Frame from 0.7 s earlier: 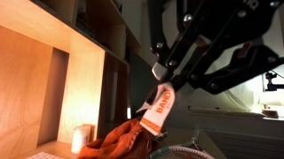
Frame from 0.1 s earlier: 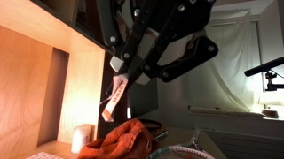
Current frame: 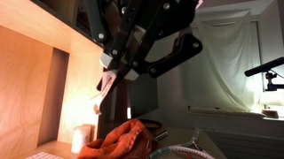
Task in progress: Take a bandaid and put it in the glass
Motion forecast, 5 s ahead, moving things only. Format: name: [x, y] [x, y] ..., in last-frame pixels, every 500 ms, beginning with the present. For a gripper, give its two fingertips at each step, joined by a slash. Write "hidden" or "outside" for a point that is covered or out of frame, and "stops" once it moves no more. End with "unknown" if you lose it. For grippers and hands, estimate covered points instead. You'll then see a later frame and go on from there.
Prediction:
white and orange bandaid: [104, 91] [81, 88] [55, 95] [31, 130] [14, 152] hidden hidden hidden hidden hidden hidden
gripper: [105, 85]/[109, 87] [92, 79]/[95, 81] [59, 88]/[64, 89] [38, 118]/[43, 119] [25, 153]/[30, 154] [20, 154]/[26, 155] outside outside outside outside outside

